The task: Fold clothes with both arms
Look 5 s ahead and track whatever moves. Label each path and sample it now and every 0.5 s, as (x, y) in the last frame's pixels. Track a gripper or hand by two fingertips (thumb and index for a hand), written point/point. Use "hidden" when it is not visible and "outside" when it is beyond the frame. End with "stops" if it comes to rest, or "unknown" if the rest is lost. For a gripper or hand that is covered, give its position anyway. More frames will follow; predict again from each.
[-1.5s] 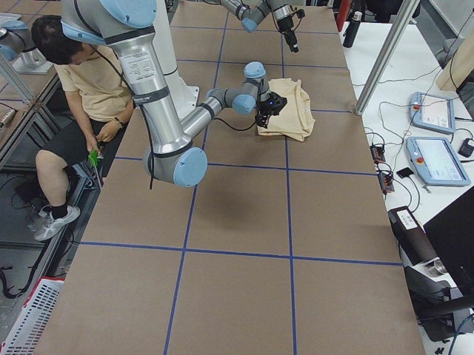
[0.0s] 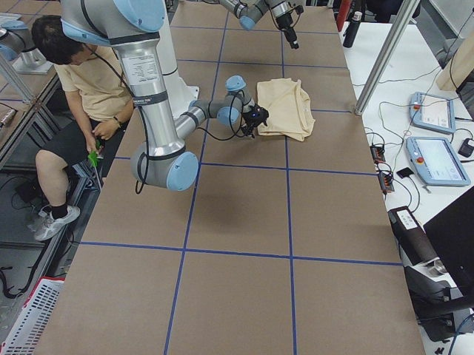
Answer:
pale yellow shirt: (285, 109) (285, 109) (271, 112) (256, 115) (244, 118) stops
green-handled reacher tool: (95, 163) (94, 164) (97, 159) (101, 154) (104, 149) (105, 150) (106, 150) (107, 151) (107, 148) (106, 147) (104, 146)
hand on the left: (97, 152)/(92, 155) (98, 151)/(92, 155) (100, 147)/(95, 152) (102, 144)/(97, 149) (103, 141)/(100, 147) (102, 142)/(98, 148) (100, 143)/(96, 150) (99, 144)/(95, 151) (100, 146)/(96, 153) (99, 145)/(96, 154) (96, 143)/(96, 153)
hand on the right: (93, 133)/(97, 138) (105, 137)/(104, 142) (101, 132)/(101, 137) (96, 126)/(98, 131) (92, 122)/(94, 128) (91, 129)/(92, 135) (91, 135)/(90, 143) (91, 141)/(89, 150) stops
robot's left gripper: (294, 49)/(297, 49) (294, 49)/(297, 49) (294, 49)/(297, 49) (292, 44)/(294, 43) (285, 47)/(288, 45) (275, 54)/(278, 52) (263, 65)/(267, 67) (258, 71)/(261, 73) (251, 77)/(254, 81) (250, 82)/(252, 86) (250, 84)/(252, 88)
robot's right gripper: (266, 127)/(254, 138) (264, 131)/(257, 137) (260, 130)/(260, 130) (235, 122)/(235, 122) (201, 117)/(199, 119) (214, 106)/(203, 118) (236, 100)/(223, 113) (256, 102)/(243, 115) (268, 109)/(255, 123) (269, 111)/(257, 125) (270, 113)/(257, 127)

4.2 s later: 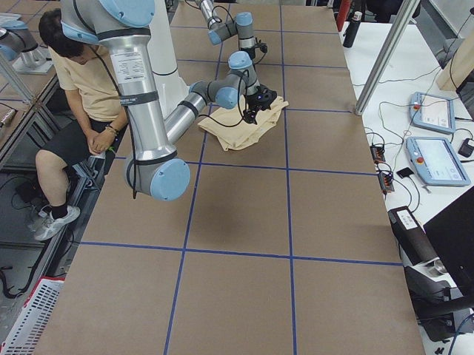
pale yellow shirt: (244, 118) (244, 118) (244, 118) (244, 118) (244, 118) (244, 118) (248, 115) (257, 109) (266, 104) stops
hand on the left: (100, 146)/(96, 154) (98, 144)/(96, 153) (95, 142)/(96, 153) (94, 141)/(95, 152) (94, 140)/(95, 152) (93, 140)/(94, 152) (89, 141)/(91, 153) (79, 142)/(84, 153) (70, 144)/(78, 153) (61, 126)/(69, 134) (52, 104)/(59, 110)
robot's left gripper: (250, 80)/(253, 84) (250, 83)/(252, 87) (250, 84)/(252, 88) (250, 86)/(252, 90) (250, 88)/(252, 90) (251, 89)/(251, 89) (257, 85)/(257, 85) (284, 76)/(284, 76) (305, 78)/(306, 79) (304, 74)/(305, 77) (301, 72)/(302, 74)
robot's right gripper: (269, 110)/(257, 124) (269, 112)/(257, 126) (270, 114)/(257, 127) (270, 115)/(257, 128) (270, 116)/(257, 129) (270, 116)/(257, 129) (270, 116)/(257, 129) (269, 116)/(257, 129) (267, 113)/(255, 126) (251, 105)/(238, 117) (237, 104)/(224, 115)

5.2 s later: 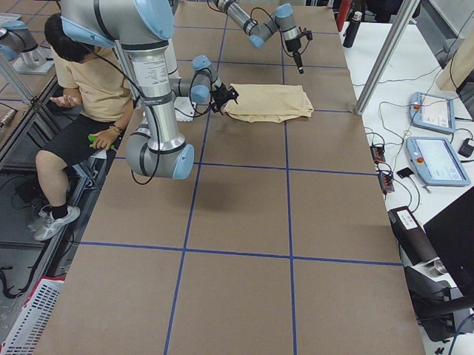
hand on the left: (50, 99)/(57, 105) (51, 92)/(59, 98) (52, 85)/(61, 93) (50, 87)/(59, 95) (49, 88)/(58, 96) (53, 89)/(60, 96) (56, 91)/(63, 96) (58, 92)/(65, 95) (58, 91)/(66, 94) (58, 90)/(67, 93) (61, 89)/(69, 93)
robot's left gripper: (301, 72)/(302, 74) (301, 71)/(302, 74) (301, 71)/(302, 74) (300, 70)/(301, 73) (299, 69)/(300, 71) (287, 64)/(289, 65) (259, 73)/(262, 74) (239, 80)/(244, 81) (234, 82)/(239, 83) (229, 84)/(234, 85) (226, 85)/(231, 87)
robot's right gripper: (237, 105)/(223, 115) (237, 106)/(224, 116) (236, 109)/(224, 118) (234, 112)/(228, 116) (232, 112)/(231, 112) (230, 109)/(230, 109) (225, 109)/(224, 109) stops

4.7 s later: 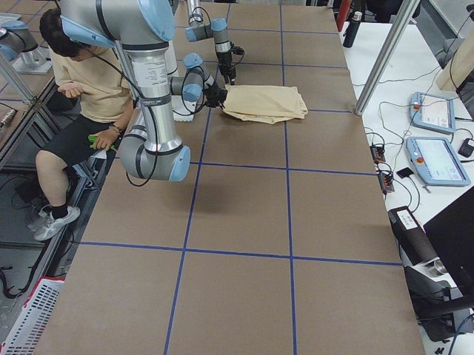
hand on the left: (58, 89)/(67, 93) (63, 88)/(70, 93) (67, 87)/(73, 92) (72, 81)/(78, 85) (78, 71)/(87, 73) (79, 68)/(87, 70) (78, 70)/(84, 72) (78, 68)/(85, 72) (78, 67)/(86, 72) (77, 65)/(86, 72) (69, 68)/(77, 74)
robot's left gripper: (228, 84)/(233, 86) (225, 85)/(230, 88) (226, 87)/(227, 88) (221, 84)/(221, 84) (216, 70)/(216, 70) (246, 66)/(246, 66) (266, 73)/(267, 73) (281, 79)/(282, 79) (292, 75)/(296, 77) (299, 59)/(302, 62) (311, 22)/(309, 28)
robot's right gripper: (224, 108)/(223, 109) (224, 108)/(223, 109) (224, 108)/(223, 109) (222, 106)/(221, 106) (218, 96)/(217, 97) (249, 97)/(248, 98) (269, 104)/(269, 105) (292, 110)/(291, 112) (316, 106)/(306, 115) (327, 114)/(317, 127) (347, 152)/(341, 169)

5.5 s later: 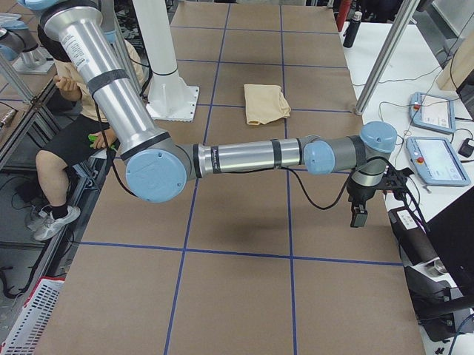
robot's right gripper: (351, 199)/(353, 221) (342, 210)/(346, 236) (321, 199)/(327, 223) (297, 194)/(302, 218) (285, 188)/(291, 210) (287, 182)/(293, 205) (283, 178)/(290, 200) (273, 186)/(280, 208) (271, 184)/(277, 206) (272, 174)/(279, 197) (277, 164)/(286, 185)

